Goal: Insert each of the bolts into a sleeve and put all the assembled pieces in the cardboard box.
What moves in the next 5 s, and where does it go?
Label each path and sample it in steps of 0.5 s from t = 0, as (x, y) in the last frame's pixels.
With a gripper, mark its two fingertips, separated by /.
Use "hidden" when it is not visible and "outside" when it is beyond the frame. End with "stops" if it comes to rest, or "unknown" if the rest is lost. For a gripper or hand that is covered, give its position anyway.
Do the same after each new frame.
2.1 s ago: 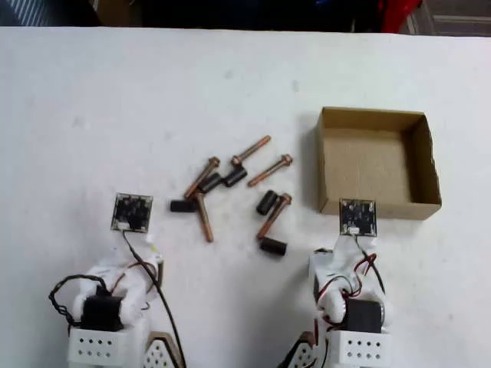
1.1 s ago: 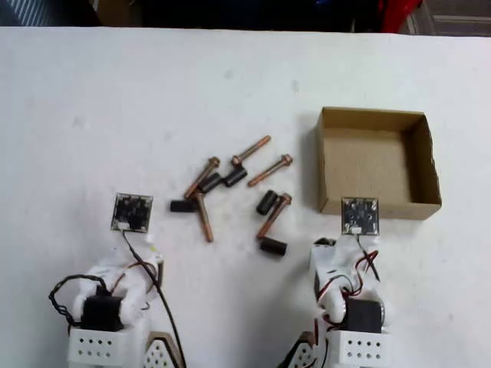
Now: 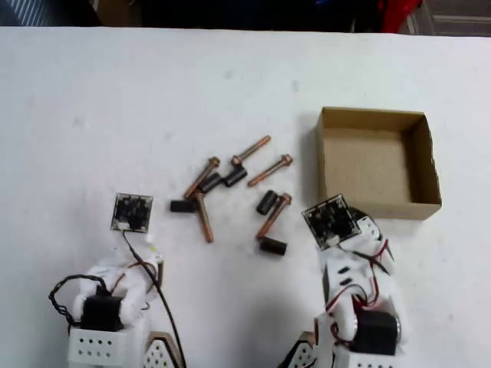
right gripper: (324, 226)/(350, 209) (321, 215)/(350, 194) (299, 219)/(322, 199) (277, 238)/(288, 211) (271, 252)/(275, 223) (270, 262)/(270, 234) (270, 259)/(271, 232) (270, 256)/(273, 232) (270, 255)/(274, 235) (272, 255)/(277, 238) (272, 249)/(278, 234)

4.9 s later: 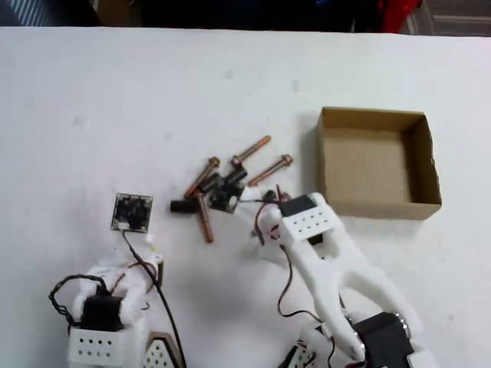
right gripper: (272, 251)/(278, 235) (269, 243)/(276, 228) (281, 245)/(293, 232) (294, 246)/(309, 237) (296, 246)/(312, 238) (293, 246)/(310, 237) (293, 246)/(309, 237) (292, 245)/(307, 235) (290, 238)/(304, 226) (289, 217)/(302, 205) (286, 202)/(301, 193)

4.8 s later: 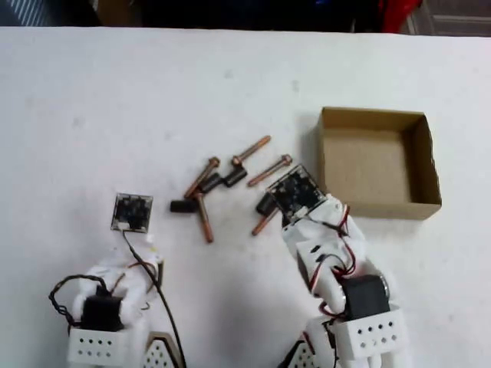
black sleeve: hidden hidden (296, 190) (307, 192) (326, 203) (344, 205) (352, 201) (358, 194) (351, 197) (341, 201) (336, 203)
left gripper: (145, 244)/(151, 245) (145, 244)/(151, 245) (145, 244)/(151, 245) (145, 245)/(151, 246) (144, 247)/(150, 248) (143, 248)/(149, 250) (134, 248)/(140, 250) (123, 248)/(129, 250) (139, 225)/(146, 227) (167, 218)/(182, 223) (190, 221)/(217, 228)
right gripper: (288, 207)/(302, 197) (283, 195)/(299, 186) (283, 188)/(300, 179) (293, 189)/(312, 181) (314, 198)/(334, 191) (332, 199)/(354, 195) (340, 194)/(363, 192) (346, 188)/(369, 187) (340, 190)/(361, 189) (331, 194)/(350, 193) (326, 198)/(344, 196)

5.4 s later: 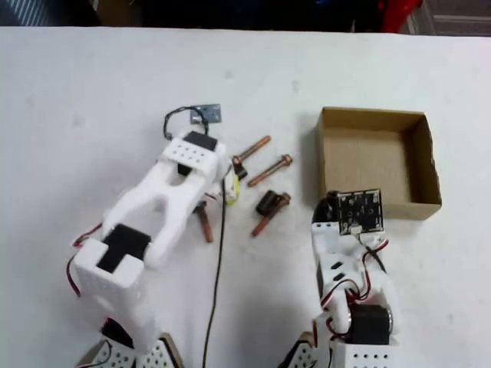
black sleeve: (335, 205) (335, 205) (334, 206) (334, 206) (334, 206) (334, 206) (333, 205) (333, 205) (315, 204) (285, 203) (260, 200)
copper bolt: (204, 217) (204, 217) (204, 217) (204, 217) (202, 217) (198, 218) (197, 218) (205, 213) (208, 203) (206, 192) (205, 179)
black sleeve: (183, 206) (183, 206) (183, 206) (182, 206) (176, 207) (172, 208) hidden hidden hidden hidden (170, 208)
left gripper: (199, 198)/(231, 203) (196, 195)/(229, 199) (191, 199)/(223, 202) (187, 202)/(218, 205) (186, 205)/(211, 204) (189, 206)/(201, 205) (189, 205)/(201, 205) (199, 199)/(211, 200) (204, 186)/(216, 187) (202, 171)/(214, 173) (201, 157)/(214, 159)
right gripper: (325, 199)/(343, 198) (325, 199)/(343, 198) (324, 201)/(343, 199) (324, 202)/(342, 200) (324, 202)/(342, 200) (324, 202)/(342, 200) (323, 200)/(342, 199) (323, 200)/(341, 198) (305, 200)/(322, 197) (275, 201)/(292, 195) (250, 200)/(266, 192)

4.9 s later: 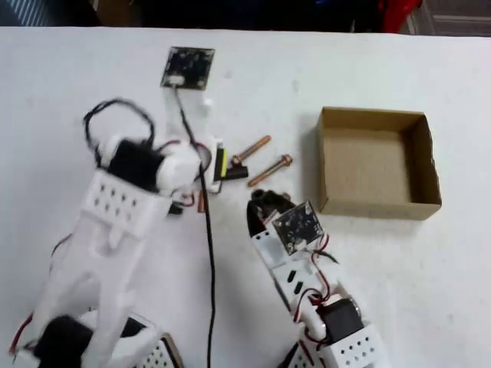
black sleeve: (262, 202) (254, 194) (246, 187) (242, 182) (242, 182) (242, 182) (242, 182) (242, 182) (242, 182) hidden hidden
copper bolt: (203, 182) (213, 165) (223, 148) (238, 146) (239, 149) (239, 148) (229, 143) (234, 146) (236, 153) (239, 173) (239, 177)
left gripper: (199, 159)/(212, 161) (207, 149)/(221, 152) (215, 138)/(229, 142) (229, 139)/(246, 146) (229, 141)/(247, 148) (229, 140)/(247, 147) (219, 134)/(237, 141) (224, 137)/(242, 144) (227, 143)/(244, 151) (231, 165)/(246, 172) (230, 169)/(246, 177)
right gripper: (252, 202)/(268, 193) (244, 196)/(260, 187) (237, 190)/(253, 181) (232, 186)/(249, 178) (232, 186)/(249, 179) (232, 186)/(249, 179) (232, 186)/(249, 179) (232, 186)/(249, 179) (232, 186)/(249, 179) (232, 187)/(249, 179) (233, 189)/(250, 182)

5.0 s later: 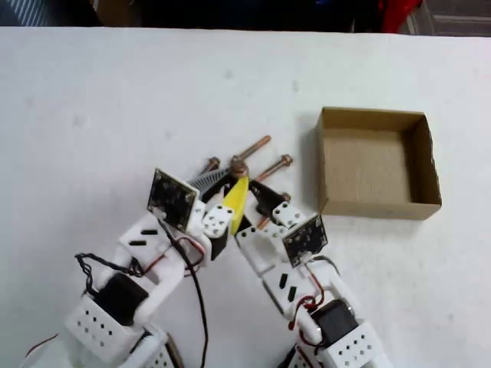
black sleeve: hidden (245, 187) (245, 186) (267, 189) (290, 193) (312, 189) (334, 171) hidden (341, 163) stops
copper bolt: (239, 177) (243, 184) (244, 185) (267, 188) (290, 193) (312, 189) (337, 170) (346, 166) (343, 164) stops
left gripper: (230, 169)/(246, 177) (221, 162)/(258, 180) (216, 146)/(264, 169) (176, 132)/(183, 133) (151, 156)/(155, 156) (125, 172)/(129, 173) (132, 189)/(136, 189) (140, 202)/(144, 203) (142, 207)/(147, 208) stops
right gripper: (233, 189)/(250, 182) (234, 188)/(252, 180) (235, 186)/(253, 178) (255, 184)/(274, 178) (280, 189)/(299, 186) (301, 182)/(320, 180) (327, 164)/(346, 163) (338, 156)/(356, 156) (336, 159)/(352, 158) (333, 160)/(355, 158) (338, 156)/(361, 153)

